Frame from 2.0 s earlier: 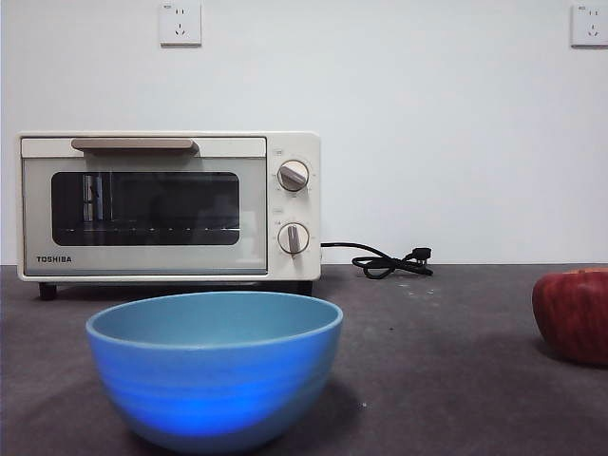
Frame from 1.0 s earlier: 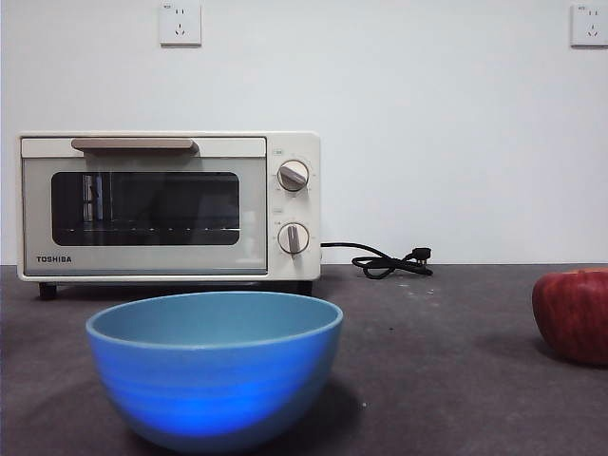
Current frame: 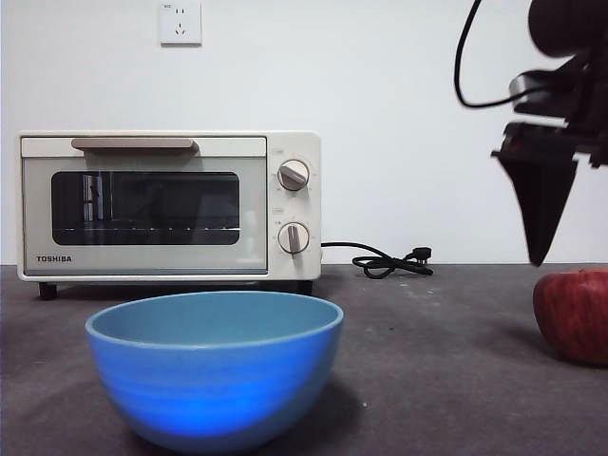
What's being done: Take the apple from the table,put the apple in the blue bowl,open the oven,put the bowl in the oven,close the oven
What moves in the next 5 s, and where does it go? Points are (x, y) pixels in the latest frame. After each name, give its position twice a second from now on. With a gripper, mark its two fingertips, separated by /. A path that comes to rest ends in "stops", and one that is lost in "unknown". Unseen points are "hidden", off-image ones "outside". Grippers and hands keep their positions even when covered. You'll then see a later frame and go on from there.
red apple: (590, 316) (589, 315) (532, 250) (349, 195) (229, 260) (229, 333) (221, 335) (213, 345) stops
left gripper: outside outside outside outside outside outside outside outside (31, 130)/(35, 125) (108, 86)/(112, 81) (105, 115)/(109, 111)
right gripper: (537, 266)/(606, 277) (525, 321)/(606, 329) (468, 250)/(578, 259) (274, 185)/(411, 218) (148, 253)/(300, 278) (145, 344)/(294, 350) (135, 347)/(284, 352) (136, 274)/(267, 294) (222, 113)/(288, 144) (434, 24)/(442, 20) outside

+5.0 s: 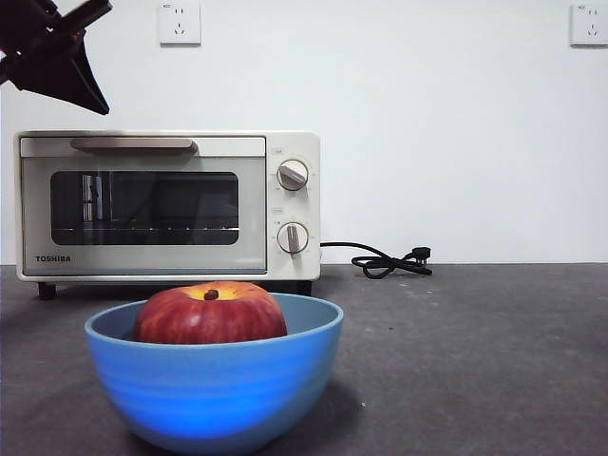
red apple: (213, 345) (213, 345) (213, 345) (213, 345) (213, 345) (213, 345) (213, 345) (213, 345) (213, 345) (213, 345) (229, 328)
blue bowl: (217, 371) (217, 371) (217, 371) (217, 371) (217, 371) (217, 371) (217, 371) (217, 371) (217, 371) (217, 371) (231, 354)
oven door with glass window: (144, 205) (144, 205) (140, 206) (133, 224) (123, 258) (122, 278) (122, 285) stops
left gripper: (105, 114)/(108, 110) (121, 140)/(126, 136) (116, 144)/(121, 141) (98, 196)/(103, 191) (73, 271)/(81, 266) (58, 288)/(65, 283) outside outside outside outside outside
right gripper: outside outside outside outside outside outside (385, 127)/(393, 131) (334, 184)/(380, 201) (291, 289)/(362, 307) (300, 330)/(345, 338) (325, 313)/(347, 315)

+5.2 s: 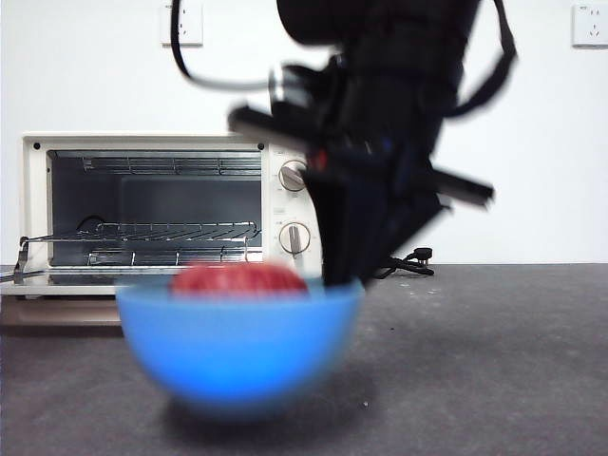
red apple: (238, 318) (150, 142) (169, 172) (194, 189) (201, 192) (202, 195) (203, 196) (200, 198) stops
blue bowl: (239, 343) (146, 155) (166, 180) (192, 196) (199, 199) (200, 202) (200, 203) (199, 206) stops
right gripper: (334, 302)/(352, 302) (217, 154)/(223, 157) (220, 182)/(225, 185) (240, 195)/(246, 198) (246, 196)/(252, 199) (247, 199)/(253, 202) (247, 200)/(253, 203) (240, 199)/(253, 203) (234, 189)/(257, 194) (244, 140)/(271, 147) (244, 78)/(273, 84)

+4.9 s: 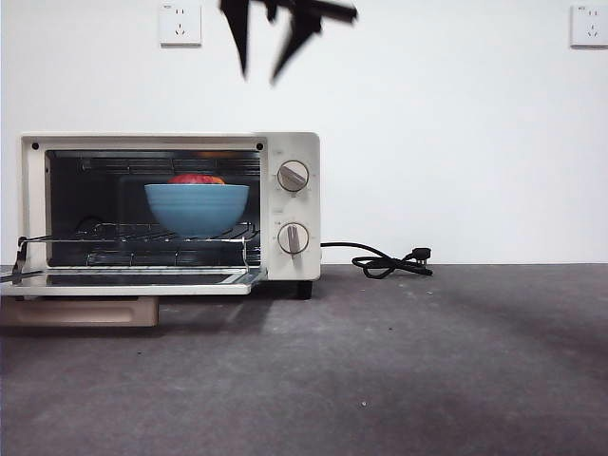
blue bowl: (197, 209) (197, 209) (197, 209) (197, 209) (197, 209) (197, 209) (200, 205) (204, 201) stops
oven door with glass window: (122, 285) (122, 285) (122, 285) (122, 285) (122, 285) (122, 284) (125, 264) (134, 220) (143, 206) stops
left gripper: outside outside outside outside outside outside outside (11, 172)/(13, 167) (50, 129)/(52, 125) (29, 32)/(33, 28) outside

